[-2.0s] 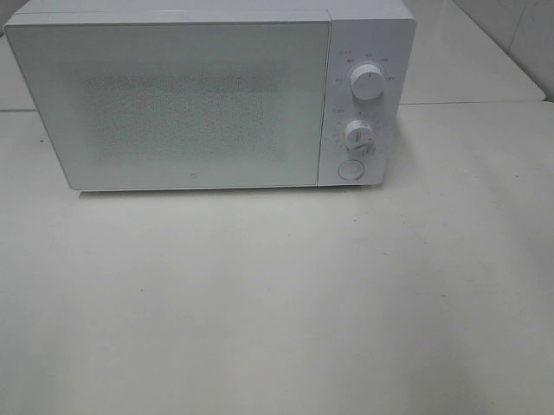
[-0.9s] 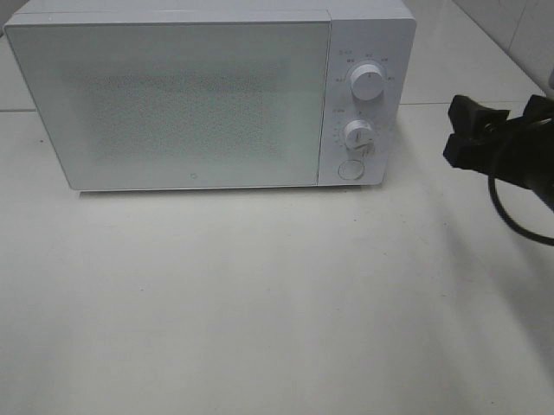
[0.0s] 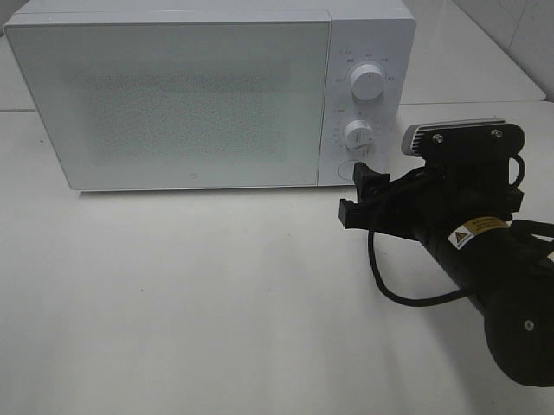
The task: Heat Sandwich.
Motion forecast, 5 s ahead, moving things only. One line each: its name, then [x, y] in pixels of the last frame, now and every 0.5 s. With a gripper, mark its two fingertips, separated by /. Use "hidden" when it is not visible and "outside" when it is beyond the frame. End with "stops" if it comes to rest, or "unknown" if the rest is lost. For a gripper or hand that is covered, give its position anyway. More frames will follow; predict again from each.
white microwave door: [178, 105] [178, 105] [178, 105] [178, 105] [178, 105] [178, 105] [178, 105] [178, 105] [178, 105] [175, 113] [152, 154]
black robot gripper: [357, 169]/[364, 167] [363, 166]/[367, 168] [383, 161]/[385, 166] [389, 164]/[389, 169] [384, 171]/[384, 177] [365, 172]/[365, 177] [349, 171]/[349, 176] [349, 168]/[349, 173] [347, 166]/[347, 171] [345, 165]/[345, 170] [343, 166]/[343, 171]

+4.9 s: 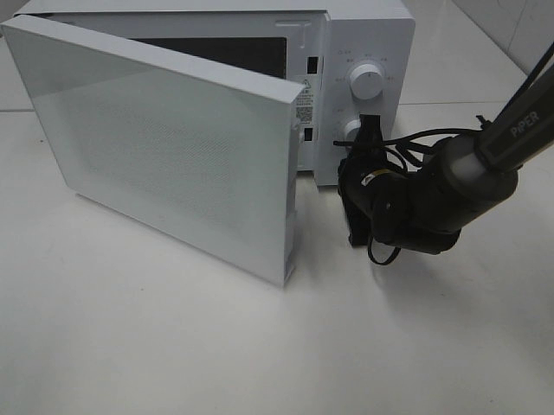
white microwave door: [163, 145] [111, 187] [98, 193] [88, 199] stops
black robot gripper: [343, 166]/[343, 171] [343, 166]/[343, 171] [343, 164]/[343, 169] [344, 163]/[344, 169] [344, 168]/[343, 175] [344, 172]/[343, 181] [350, 182]/[350, 192] [382, 214]/[385, 222] [406, 235]/[411, 244] [409, 218]/[415, 238] [429, 205]/[430, 258]

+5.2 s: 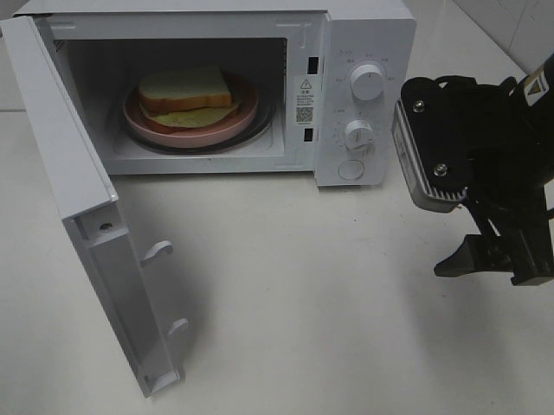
pink plate: [190, 110] [190, 110] [190, 110] [190, 110] [190, 110] [190, 110] [190, 110] [190, 110] [194, 110] [206, 112] [204, 115]
sandwich: [187, 98] [187, 98] [187, 98] [187, 98] [187, 98] [187, 98] [187, 98] [187, 98] [190, 98] [201, 102] [201, 105]
black robot gripper: [440, 201]/[435, 271] [415, 173]/[412, 244] [336, 138]/[341, 206] [282, 117]/[287, 176] [250, 112]/[254, 171] [226, 106]/[230, 163] [209, 110]/[213, 163] [207, 114]/[210, 166] [210, 125]/[213, 166] [213, 136]/[214, 147] [213, 139]/[214, 150]

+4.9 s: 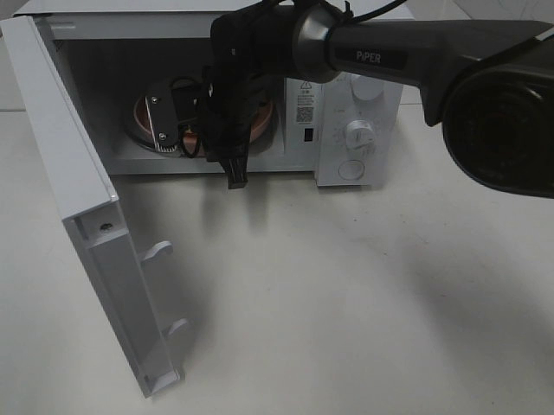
pink plate: [203, 114] [205, 119] [202, 117] [207, 124] [214, 134] [220, 143] [242, 154] [267, 164] [295, 172] [341, 165] [390, 164]
sandwich: [200, 104] [203, 110] [201, 105] [205, 111] [211, 120] [218, 129] [240, 137] [267, 145] [297, 152] [341, 146] [391, 148]
black robot gripper: [212, 138]/[213, 149] [217, 143]/[218, 154] [222, 140]/[224, 150] [234, 146]/[236, 157] [248, 155]/[249, 166] [261, 165]/[263, 176] [292, 176]/[293, 188] [326, 188]/[327, 200] [361, 196]/[361, 209] [396, 192]/[396, 204] [431, 194]/[431, 206]

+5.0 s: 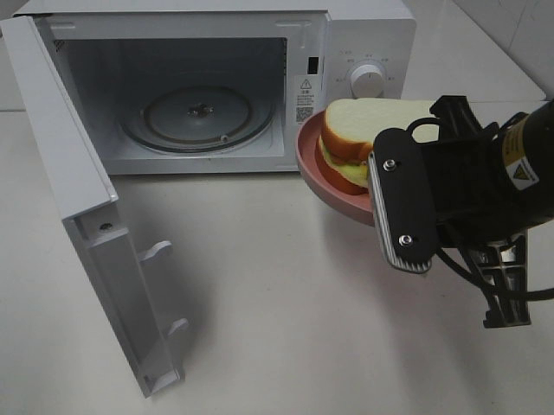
pink plate: [390, 164] [435, 159] [485, 169] [534, 174] [552, 182] hidden hidden hidden hidden [552, 268] [552, 270]
sandwich: [391, 148] [439, 144] [491, 154] hidden hidden hidden hidden hidden hidden [552, 256] [552, 257]
black robot gripper: [431, 194]/[431, 206] [461, 191]/[461, 203] [486, 201]/[485, 213] [529, 203]/[526, 215] [552, 212]/[552, 224] [552, 220]/[552, 231] [549, 231]/[547, 241] [538, 246]/[533, 256] [522, 264]/[517, 273] [507, 281]/[500, 290] [507, 281]/[494, 294]

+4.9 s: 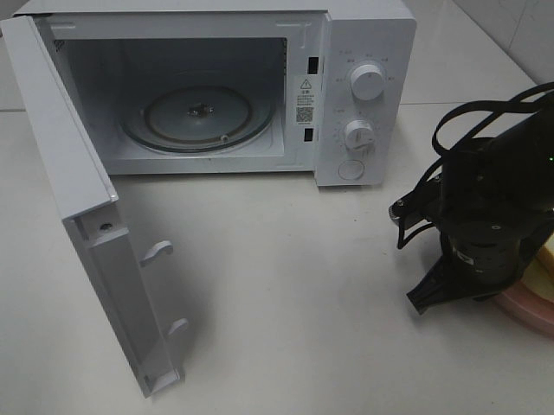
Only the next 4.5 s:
pink plate: [552, 269] [551, 273] [545, 273] stops
black robot gripper: [506, 282]/[499, 291] [511, 277]/[472, 303] [504, 252]/[459, 277] [533, 245]/[490, 263] outside outside outside outside outside outside

